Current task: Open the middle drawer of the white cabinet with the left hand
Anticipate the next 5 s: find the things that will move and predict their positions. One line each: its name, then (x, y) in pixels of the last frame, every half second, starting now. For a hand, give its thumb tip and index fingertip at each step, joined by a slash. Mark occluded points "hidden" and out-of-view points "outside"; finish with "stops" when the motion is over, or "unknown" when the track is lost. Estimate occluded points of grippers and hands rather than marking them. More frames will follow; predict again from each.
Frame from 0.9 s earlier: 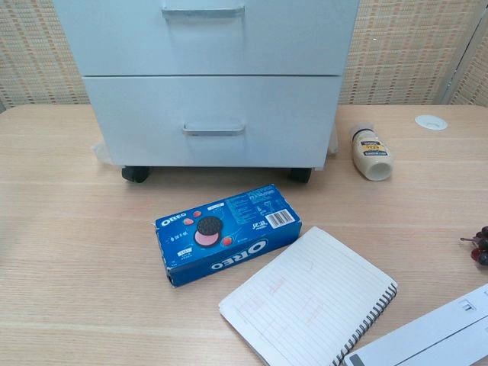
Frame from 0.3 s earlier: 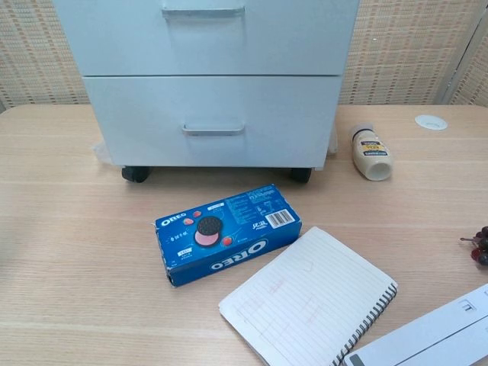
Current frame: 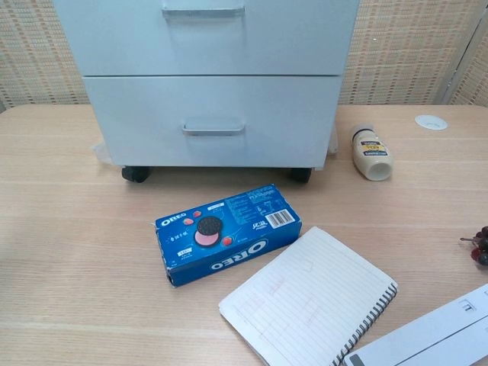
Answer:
white middle cabinet drawer: (209, 34) (209, 34) (209, 34) (209, 34) (209, 34) (207, 38) (205, 42) (203, 46) (200, 52) (197, 57) (197, 59)
black robot hand with white fingertips: outside (61, 36)/(114, 28) (121, 6)/(165, 5) (152, 9)/(191, 5) (157, 15)/(194, 12) (148, 19)/(186, 17) (132, 19)/(180, 20) (124, 22)/(178, 26) (116, 28)/(176, 35) (104, 24)/(169, 33) (85, 0)/(155, 0)

